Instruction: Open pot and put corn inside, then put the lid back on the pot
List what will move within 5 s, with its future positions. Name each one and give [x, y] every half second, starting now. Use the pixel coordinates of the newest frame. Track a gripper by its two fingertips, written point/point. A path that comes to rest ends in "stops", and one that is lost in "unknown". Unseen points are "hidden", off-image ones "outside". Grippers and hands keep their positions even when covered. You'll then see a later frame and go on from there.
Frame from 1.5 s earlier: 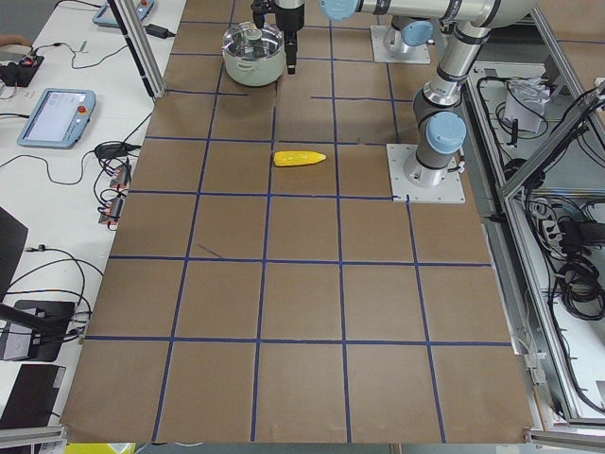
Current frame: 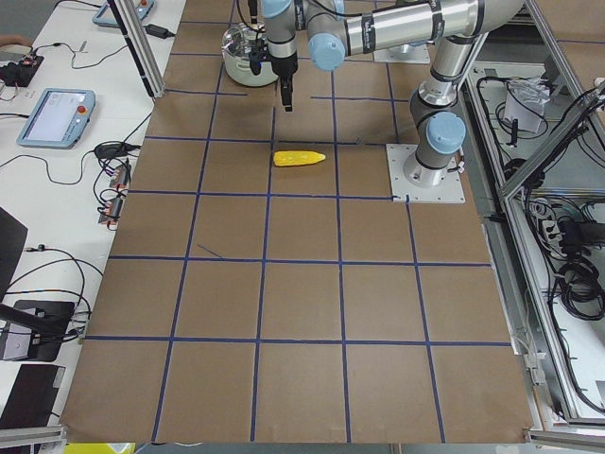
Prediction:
yellow corn cob: [299, 158] [299, 158] [299, 157] [296, 145] [293, 133] [290, 118] [286, 71] [269, 51] [253, 32] [253, 41] [253, 49]
glass pot lid: [252, 40] [252, 40] [252, 39] [253, 35] [254, 31] [254, 26] hidden hidden hidden hidden hidden
robot's left gripper: [290, 111]/[290, 91] [293, 141]/[292, 122] [292, 160]/[291, 141] [293, 167]/[293, 152] [289, 158]/[289, 150] [285, 126]/[285, 118] [279, 77]/[279, 72] [267, 47]/[267, 42] [246, 35]/[246, 31] [239, 36]/[239, 32] [243, 43]/[245, 31]
robot's right gripper: [255, 25]/[254, 12] [256, 32]/[255, 19] [255, 37]/[253, 24] [254, 37]/[253, 27] [254, 35]/[253, 28] [256, 22]/[255, 14] outside outside outside outside outside

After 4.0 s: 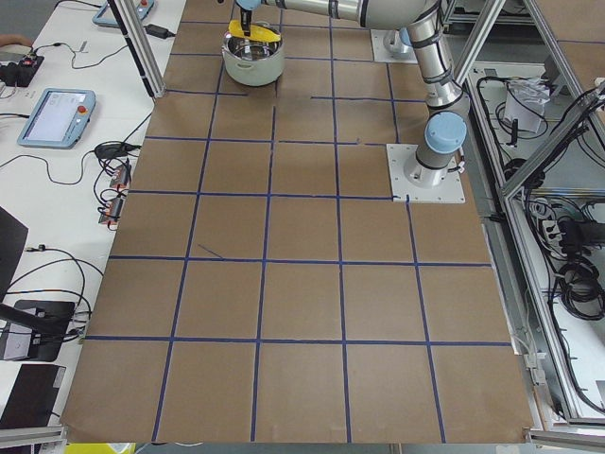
yellow corn cob: [253, 32] [253, 40] [253, 48] stops
glass pot lid: hidden hidden hidden hidden hidden [252, 23] [252, 26] [252, 31] [252, 37] stops
robot's left gripper: [247, 36]/[247, 31] [239, 36]/[239, 32] [243, 43]/[245, 31] [245, 47]/[249, 31] [266, 69]/[270, 53] [294, 80]/[295, 63] [284, 73]/[285, 55] stops
robot's right gripper: outside outside outside outside outside [256, 9]/[255, 2] [253, 25]/[252, 18] [253, 29]/[252, 22] stops

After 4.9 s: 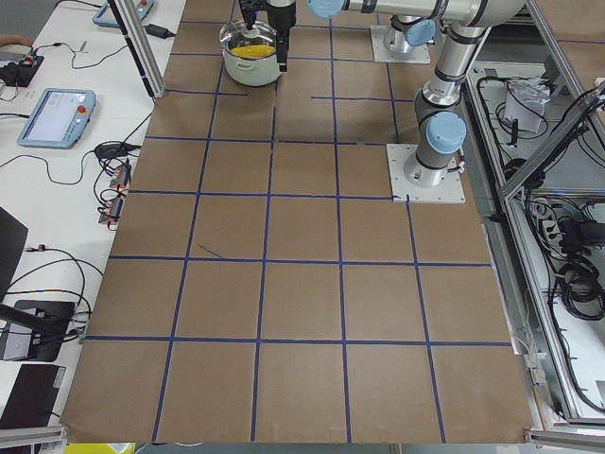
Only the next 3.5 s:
robot's right gripper: [251, 31]/[250, 23] [251, 32]/[250, 21] [254, 36]/[253, 27] [255, 37]/[254, 29] [252, 32]/[251, 23] [252, 29]/[251, 20] [255, 13]/[254, 2] outside

